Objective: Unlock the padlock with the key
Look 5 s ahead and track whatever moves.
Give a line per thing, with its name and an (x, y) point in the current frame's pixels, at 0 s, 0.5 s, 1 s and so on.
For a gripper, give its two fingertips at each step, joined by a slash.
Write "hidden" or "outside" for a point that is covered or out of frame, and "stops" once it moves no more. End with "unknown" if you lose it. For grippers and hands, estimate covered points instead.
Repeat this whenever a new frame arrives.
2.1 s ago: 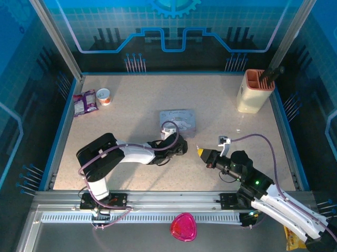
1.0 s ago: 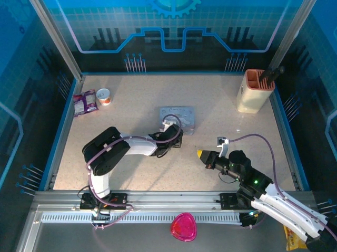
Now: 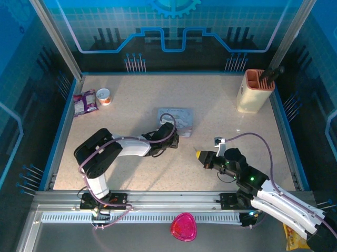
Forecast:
light blue tin box: (175, 122) (178, 127) (180, 128) (180, 126) stops
small metal key: (195, 150) (191, 153) (189, 151) (190, 147) (190, 146) (189, 146) (190, 145) stops
robot's left gripper: (174, 137)/(176, 138) (180, 144)/(182, 143) (183, 143)/(184, 142) (185, 139)/(186, 138) stops
robot's right gripper: (198, 153)/(198, 153) (193, 156)/(194, 156) (190, 152)/(191, 153) (193, 149)/(193, 149) (191, 149)/(191, 149) (191, 148)/(191, 148) (192, 147)/(192, 147) stops

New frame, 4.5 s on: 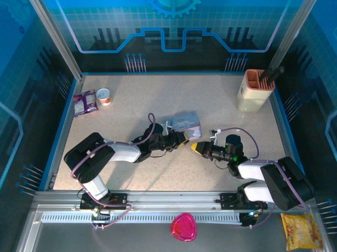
robot's right gripper: (192, 146)/(192, 146) (193, 145)/(193, 145) (193, 144)/(193, 144) (193, 143)/(193, 144) (194, 144)/(194, 144) (193, 144)/(194, 145) (197, 144)/(197, 144) (197, 143)/(197, 143) (196, 141)/(196, 142) stops

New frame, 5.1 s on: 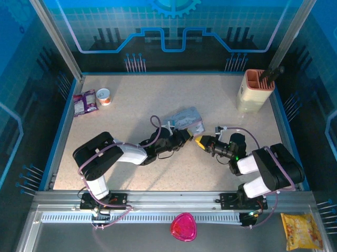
light blue tin box: (185, 124) (185, 127) (185, 127) (185, 127) (186, 128) (188, 130) (191, 131) (188, 133) (184, 134) stops
small black padlock: (191, 138) (193, 141) (193, 142) (192, 142) (192, 143) (194, 143) (196, 142) (192, 145) (187, 147) (185, 148) (184, 148)
small metal key: (194, 140) (197, 141) (197, 142) (196, 143) (196, 144) (197, 144) (199, 143) (194, 147) (190, 152) (187, 153) (185, 152)
robot's left gripper: (192, 137)/(192, 136) (193, 140)/(194, 139) (194, 142)/(195, 141) (193, 143)/(194, 142) (194, 140)/(195, 139) (196, 139)/(197, 138) (196, 141)/(197, 140) (191, 144)/(192, 143) (187, 145)/(188, 144) (185, 147)/(186, 146) (184, 146)/(185, 146)
robot's right gripper: (196, 139)/(196, 139) (199, 136)/(199, 136) (200, 140)/(201, 140) (199, 140)/(200, 140) (198, 141)/(198, 142) (200, 139)/(200, 139) (200, 140)/(204, 144) (198, 151)/(204, 148) (190, 155)/(196, 149) (186, 153)/(192, 147) (185, 153)/(190, 147)

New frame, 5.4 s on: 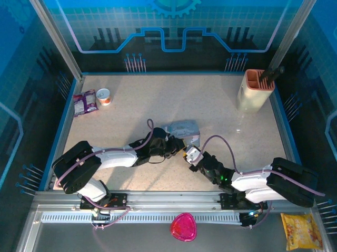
small black padlock: (184, 148) (184, 147) (183, 150) (182, 152) (183, 153) (182, 153) (180, 153) (180, 153) (180, 153) (180, 153) (184, 152)
small metal key: (185, 153) (185, 152) (184, 154) (183, 157) (184, 158) (181, 159) (181, 159) (181, 159) (181, 159) (181, 159) hidden
robot's left gripper: (184, 146)/(185, 145) (184, 146)/(185, 145) (183, 148)/(184, 147) (178, 149)/(182, 146) (161, 144)/(168, 139) (152, 130)/(164, 127) (151, 130)/(164, 127) (154, 131)/(166, 129) stops
robot's right gripper: (186, 151)/(189, 147) (187, 150)/(188, 149) (185, 154)/(185, 153) (182, 157)/(183, 157) (184, 159)/(184, 159) (180, 158)/(183, 158) (181, 154)/(189, 155) (194, 148)/(205, 148) (188, 156)/(197, 155) (180, 155)/(186, 153) (180, 154)/(183, 153)

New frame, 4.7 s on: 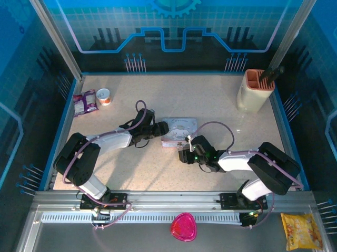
light blue tin box: (179, 132) (181, 132) (182, 132) (183, 132) (183, 131) (184, 130) stops
small black padlock: (181, 153) (185, 152) (190, 150) (194, 148) (194, 145) (195, 143) (197, 141) (199, 142) (198, 144) (196, 145) (194, 145)
small metal key: (181, 159) hidden hidden hidden hidden hidden hidden hidden (197, 151) (195, 151) (194, 151)
robot's left gripper: (155, 132)/(166, 129) (155, 133)/(165, 129) (160, 138)/(170, 134) (164, 140)/(174, 136) stops
robot's right gripper: (180, 154)/(185, 153) (182, 153)/(184, 153) (188, 153)/(189, 153) (190, 147)/(191, 148) (191, 144)/(193, 145) (190, 140)/(191, 141) (195, 141)/(197, 142) (198, 144)/(200, 145) (200, 144)/(202, 145) (198, 144)/(202, 146) (194, 144)/(199, 146)

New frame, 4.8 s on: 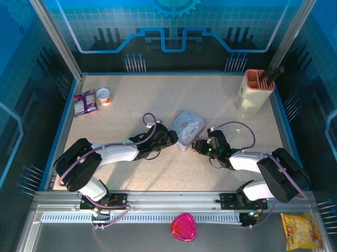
light blue tin box: (186, 130) (186, 130) (186, 130) (185, 129) (185, 129) (186, 126) (189, 120) stops
small black padlock: (194, 145) (194, 145) (196, 144) (196, 141) (198, 139) (204, 140) (203, 154) (200, 166) (200, 168) stops
small metal key: (194, 151) (193, 151) (194, 150) (194, 147) (196, 145) (202, 146) (203, 160) (201, 173) (200, 174) stops
robot's left gripper: (165, 140)/(175, 136) (164, 140)/(174, 136) (164, 140)/(174, 136) (164, 140)/(174, 136) (164, 140)/(174, 136) (167, 133)/(178, 129) (164, 125)/(178, 123) (145, 147)/(159, 146) (135, 147)/(150, 144) (130, 143)/(146, 140) (114, 127)/(134, 126)
robot's right gripper: (196, 144)/(200, 145) (195, 145)/(198, 145) (198, 144)/(199, 144) (199, 142)/(199, 142) (200, 140)/(200, 140) (208, 139)/(208, 139) (205, 152)/(205, 153) (202, 167)/(202, 167) (202, 168)/(202, 168) (201, 161)/(213, 162) (214, 132)/(234, 129)

